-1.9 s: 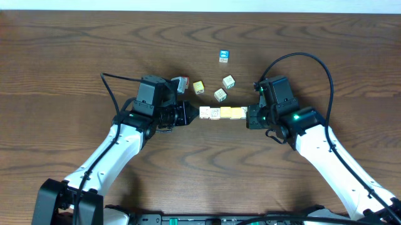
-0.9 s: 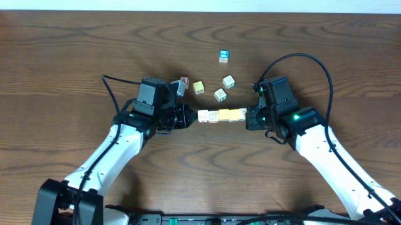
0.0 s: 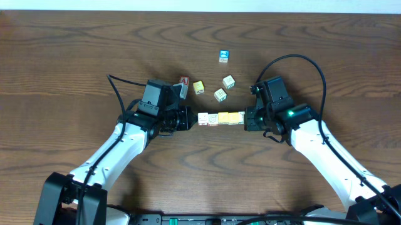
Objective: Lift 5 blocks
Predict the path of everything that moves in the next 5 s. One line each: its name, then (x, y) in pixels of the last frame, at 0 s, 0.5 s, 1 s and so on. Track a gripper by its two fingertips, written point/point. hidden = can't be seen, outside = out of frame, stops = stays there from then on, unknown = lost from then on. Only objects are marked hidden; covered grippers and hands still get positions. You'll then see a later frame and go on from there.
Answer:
white block with red markings: (203, 119) (202, 123) (202, 124) (203, 127) (203, 129) stops
white block with red side: (213, 119) (212, 123) (212, 124) (212, 126) (212, 128) stops
yellow-topped block: (223, 118) (222, 121) (222, 122) (222, 124) (222, 126) (221, 128) stops
yellow-topped block: (234, 118) (232, 120) (232, 122) (232, 123) (231, 125) (231, 128) (231, 131) stops
white block with green side: (243, 117) (242, 119) (242, 121) (241, 121) (240, 123) (240, 127) (240, 130) stops
robot's left gripper: (198, 117)/(199, 117) (199, 122)/(200, 122) (198, 122)/(199, 122) (199, 124)/(200, 124) (200, 129)/(200, 129) (198, 128)/(199, 128) (197, 132)/(198, 132) (198, 132)/(199, 132) (193, 125)/(194, 125) (175, 111)/(181, 111) (163, 76)/(185, 76)
robot's right gripper: (248, 118)/(248, 118) (247, 118)/(247, 118) (247, 121)/(247, 121) (247, 121)/(247, 121) (246, 122)/(246, 122) (244, 125)/(244, 125) (243, 129)/(243, 129) (245, 136)/(245, 136) (253, 131)/(253, 131) (255, 94)/(273, 97) (256, 76)/(285, 82)

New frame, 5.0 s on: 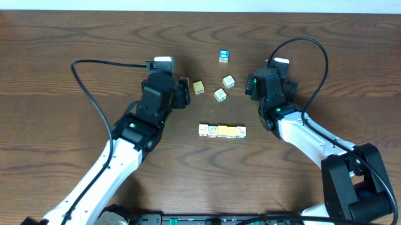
robot's left gripper: (163, 76)/(185, 76) (158, 71)/(182, 70) (150, 39)/(178, 44) (86, 70)/(121, 73) (87, 108)/(119, 110) (90, 118)/(120, 118) (104, 128)/(128, 126) stops
robot's right gripper: (256, 76)/(285, 82) (256, 76)/(286, 82) (256, 76)/(286, 82) (256, 76)/(286, 82) (256, 76)/(286, 82) (256, 76)/(286, 82) (256, 76)/(286, 82) (256, 76)/(286, 82) (257, 77)/(286, 82) (275, 80)/(310, 87) (321, 88)/(360, 102)

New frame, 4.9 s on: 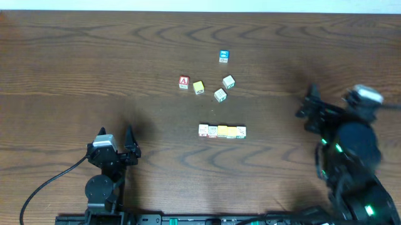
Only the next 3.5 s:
robot's right gripper: (311, 85)/(350, 97) (324, 107)/(367, 114) (307, 120)/(347, 120) (294, 123)/(331, 122) (284, 129)/(318, 127) stops

